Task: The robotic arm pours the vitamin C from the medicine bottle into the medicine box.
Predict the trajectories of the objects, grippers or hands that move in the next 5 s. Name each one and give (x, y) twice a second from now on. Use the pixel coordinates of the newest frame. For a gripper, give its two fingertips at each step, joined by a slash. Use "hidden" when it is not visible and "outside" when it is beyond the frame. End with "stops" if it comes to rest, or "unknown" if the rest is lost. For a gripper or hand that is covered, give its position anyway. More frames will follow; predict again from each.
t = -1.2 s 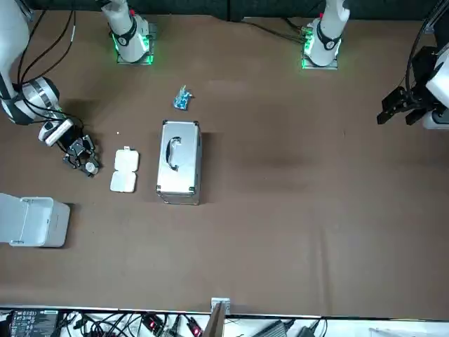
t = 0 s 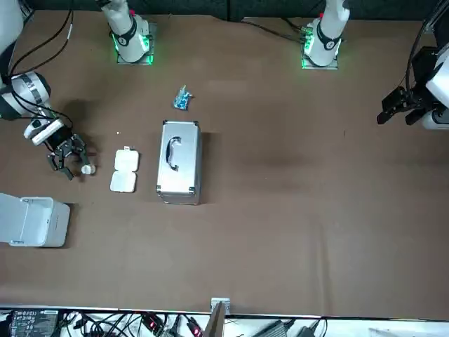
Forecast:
left gripper: (72, 179)/(88, 165) (72, 174)/(89, 159) (72, 169)/(89, 155) (72, 171)/(90, 155) (70, 173)/(88, 155) (71, 175)/(88, 158) (71, 177)/(88, 161) (70, 172)/(89, 159) (66, 163)/(86, 154) (57, 156)/(80, 150) (48, 148)/(73, 145)

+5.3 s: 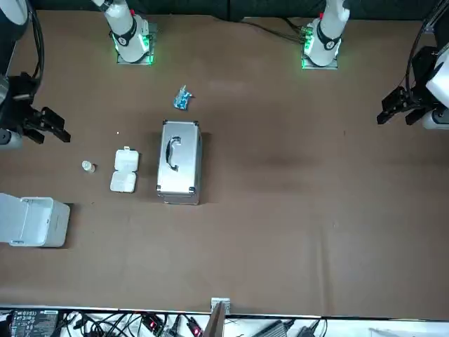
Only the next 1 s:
left gripper: (41, 143)/(69, 142) (40, 134)/(68, 133) (41, 128)/(69, 130)

